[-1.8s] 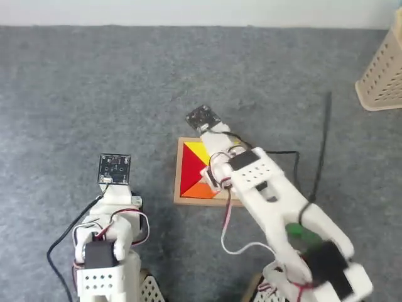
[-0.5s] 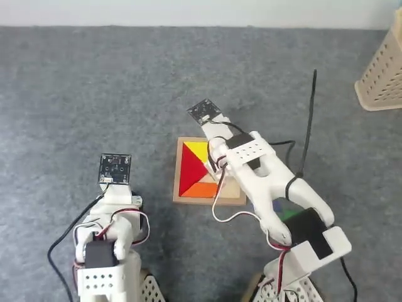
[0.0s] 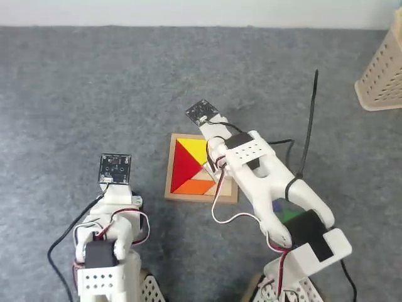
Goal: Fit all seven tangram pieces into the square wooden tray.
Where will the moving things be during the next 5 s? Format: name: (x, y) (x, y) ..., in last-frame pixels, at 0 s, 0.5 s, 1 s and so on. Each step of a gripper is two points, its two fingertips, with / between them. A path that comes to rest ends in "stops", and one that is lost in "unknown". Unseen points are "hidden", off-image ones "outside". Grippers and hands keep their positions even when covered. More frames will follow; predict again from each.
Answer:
right gripper: (214, 173)/(219, 169) (219, 174)/(224, 170) (223, 172)/(228, 169) (219, 174)/(223, 170) (217, 176)/(220, 171) (218, 180)/(221, 175) (218, 183)/(221, 178) (215, 180)/(219, 175) (211, 176)/(216, 172) (207, 174)/(212, 170) (203, 173)/(208, 169)

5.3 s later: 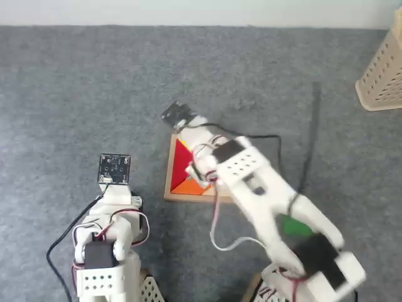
green square: (295, 223) (295, 223) (295, 223) (294, 223) (289, 228) (285, 234) (285, 235) hidden hidden (299, 193) (299, 195)
small light blue triangle: hidden (284, 190) hidden (284, 190) (284, 190) (284, 190) hidden hidden hidden (286, 181) (286, 181)
dark purple triangle: (266, 198) (266, 198) (266, 198) (265, 197) (265, 197) (265, 197) (265, 197) hidden hidden (261, 187) (261, 187)
right gripper: (200, 173)/(205, 169) (264, 170)/(271, 167) (283, 198)/(293, 193) (285, 207)/(297, 203) (288, 198)/(301, 195) (291, 185)/(305, 182) (281, 222)/(288, 209) (276, 233)/(285, 216) (284, 208)/(300, 199) (289, 194)/(309, 189) (289, 195)/(310, 192)

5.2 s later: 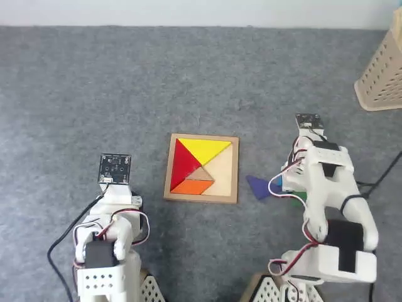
green square: (300, 196) (300, 196) (268, 180) (222, 167) (215, 168) (214, 165) (214, 165) (215, 164) (216, 165) stops
right gripper: (290, 196)/(310, 193) (290, 195)/(310, 194) (259, 180)/(277, 174) (214, 172)/(229, 158) (208, 173)/(221, 158) (207, 171)/(221, 156) (207, 171)/(222, 155) (206, 171)/(222, 155) (205, 168)/(223, 153) (215, 161)/(229, 152) (218, 160)/(228, 155)

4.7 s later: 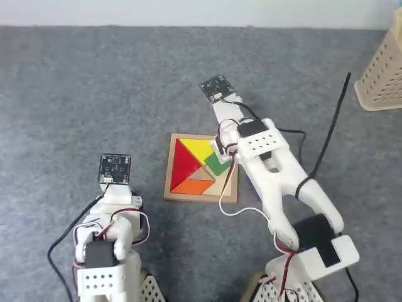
right gripper: (222, 158)/(234, 152) (216, 162)/(225, 157) (214, 163)/(222, 158) (214, 163)/(220, 159) (213, 164)/(219, 159) (206, 169)/(212, 165) (205, 171)/(211, 167) (223, 161)/(229, 157) (266, 167)/(274, 164) (286, 180)/(293, 170) (286, 189)/(290, 174)

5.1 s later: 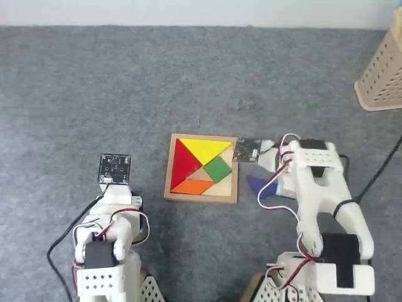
small light blue triangle: (285, 185) hidden (283, 184) (281, 183) (283, 164) (231, 154) (222, 154) stops
right gripper: (285, 191)/(288, 175) (282, 194)/(285, 178) (283, 192)/(286, 178) (283, 190)/(288, 178) (285, 171)/(291, 160) (235, 160)/(237, 148) (228, 160)/(225, 147) (230, 147)/(233, 135) (230, 149)/(238, 142) (237, 161)/(243, 157) (243, 165)/(250, 162)

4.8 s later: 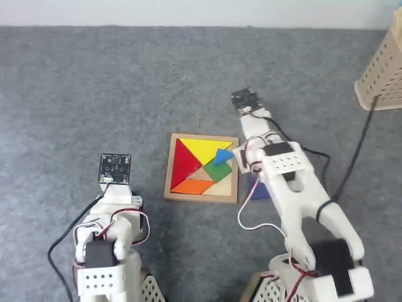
right gripper: (244, 162)/(250, 159) (242, 170)/(249, 167) (238, 167)/(245, 164) (234, 165)/(241, 162) (231, 163)/(237, 160) (229, 163)/(236, 160) (228, 163)/(234, 160) (224, 157)/(231, 154) (214, 154)/(220, 150) (212, 154)/(218, 150) (211, 152)/(217, 148)

